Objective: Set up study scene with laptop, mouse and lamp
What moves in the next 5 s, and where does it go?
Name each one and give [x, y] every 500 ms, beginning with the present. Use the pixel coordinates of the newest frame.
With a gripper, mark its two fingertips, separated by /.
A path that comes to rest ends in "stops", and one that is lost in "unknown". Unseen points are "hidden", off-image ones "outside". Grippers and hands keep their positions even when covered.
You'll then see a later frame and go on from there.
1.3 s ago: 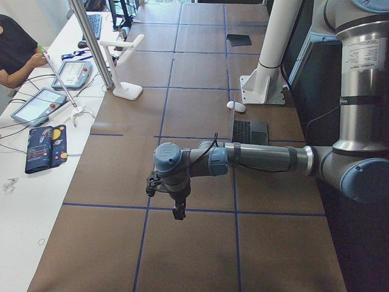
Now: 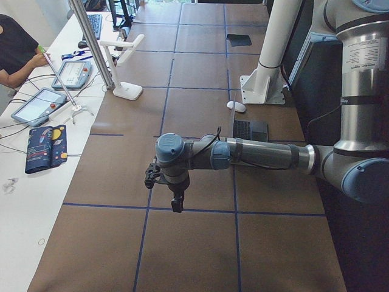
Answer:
grey laptop: [247, 141] [247, 141] [247, 141] [247, 141] [247, 141] [247, 141] [247, 141] [247, 141] [247, 141] [231, 142] [208, 131]
robot's left gripper: [180, 205]/[185, 184] [183, 187]/[187, 167] [201, 154]/[202, 136] [223, 133]/[218, 117] [234, 122]/[224, 110] [243, 115]/[229, 106] [249, 116]/[233, 109] [243, 118]/[231, 113] [235, 119]/[230, 117] [218, 116]/[217, 115] [191, 109]/[190, 108]

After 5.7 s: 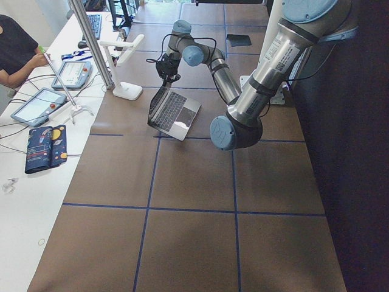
grey laptop: [173, 112] [178, 98] [179, 92] [178, 90] stops
robot's left gripper: [165, 87]/[164, 87] [166, 74]/[165, 74] [170, 66]/[169, 66] [167, 67]/[166, 67] [166, 67]/[165, 67] [168, 66]/[159, 63] [167, 61]/[157, 57] [173, 62]/[163, 57] [179, 67]/[169, 61] [182, 71]/[171, 64] [181, 71]/[171, 65]
robot's right gripper: [198, 5]/[197, 2] [198, 6]/[197, 2] [198, 6]/[197, 2] [198, 6]/[198, 3] [198, 6]/[198, 3] [198, 6]/[197, 3] [197, 9]/[195, 6] [203, 20]/[201, 18] [216, 28]/[215, 24] [225, 31]/[224, 27] [228, 36]/[228, 31]

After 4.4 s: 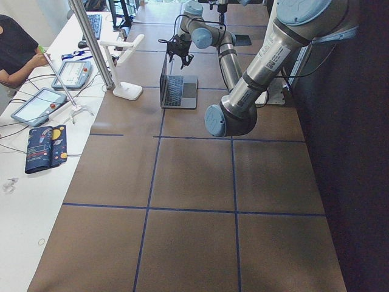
black mouse pad: [239, 40] [239, 40] [239, 40] [238, 41] [235, 42] [232, 44] [226, 47] [212, 52] [198, 57] [187, 62] [185, 63]
robot's left gripper: [181, 70]/[171, 63] [182, 71]/[171, 65] [181, 71]/[171, 65] [181, 72]/[171, 66] [182, 74]/[172, 67] [200, 82]/[190, 73] [221, 93]/[213, 82] [230, 98]/[225, 87] [230, 98]/[229, 87] [231, 97]/[231, 86] [234, 98]/[235, 87]
robot's right gripper: [223, 30]/[222, 26] [228, 35]/[227, 30] [229, 37]/[229, 33] [230, 37]/[230, 36] [230, 37]/[230, 37] [227, 40]/[227, 40] [218, 43]/[218, 43] [202, 49]/[203, 49] [187, 54]/[188, 54] [179, 57]/[179, 57] [176, 58]/[176, 58]

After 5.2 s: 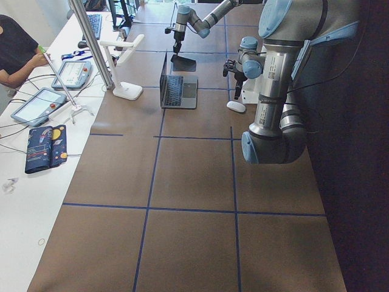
white computer mouse: [236, 106] [236, 106] [236, 106] [236, 106] [236, 106] [235, 106] [235, 106] [232, 102] [222, 87] [207, 72] [198, 65]
robot's left gripper: [237, 100]/[239, 90] [235, 104]/[241, 95] [233, 105]/[239, 96] [232, 108]/[238, 99] [232, 110]/[238, 101] [233, 111]/[239, 103] [234, 111]/[238, 105] [230, 107]/[234, 101] [220, 91]/[224, 85] [206, 77]/[209, 71] [196, 68]/[198, 62]
robot's right gripper: [175, 58]/[176, 58] [172, 52]/[175, 51] [171, 48]/[175, 47] [171, 48]/[175, 46] [171, 47]/[175, 46] [171, 47]/[175, 46] [171, 47]/[175, 45] [171, 45]/[175, 44] [171, 35]/[175, 35] [170, 29]/[175, 30] [170, 29]/[175, 29]

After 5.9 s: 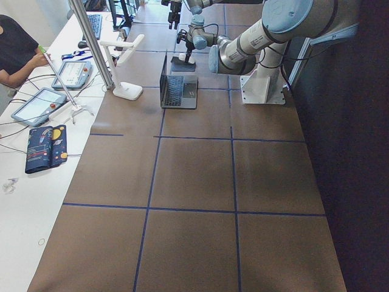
white computer mouse: [187, 59] [184, 61] [181, 63] stops
robot's left gripper: [186, 63]/[188, 57] [181, 64]/[183, 58] [180, 66]/[182, 58] [181, 64]/[183, 55] [182, 58]/[183, 48] [186, 58]/[187, 47] [185, 66]/[186, 53] [179, 80]/[181, 66] [167, 108]/[171, 94] [156, 147]/[163, 130] [159, 191]/[169, 171]
robot's right gripper: [171, 30]/[175, 30] [171, 30]/[176, 30] [171, 31]/[176, 30] [171, 31]/[176, 31] [170, 27]/[175, 28] [174, 21]/[177, 20] [182, 16]/[183, 13] [187, 10]/[185, 6] [190, 3]/outside stops

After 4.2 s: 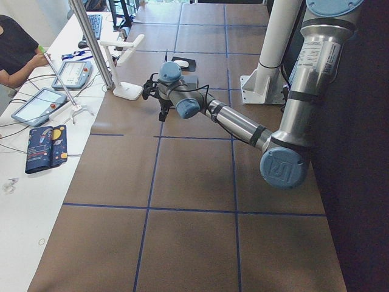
robot's left gripper: [161, 124]/[167, 108] [156, 167]/[165, 150] [163, 198]/[172, 178] [170, 202]/[177, 181] [173, 200]/[178, 178] [173, 203]/[179, 181] [176, 204]/[181, 183] [177, 205]/[182, 184] [178, 210]/[183, 188] [181, 215]/[185, 193] [183, 214]/[187, 192]
robot's right gripper: [192, 3]/outside [192, 4]/outside [192, 1]/outside [197, 2]/outside [202, 1]/outside stops

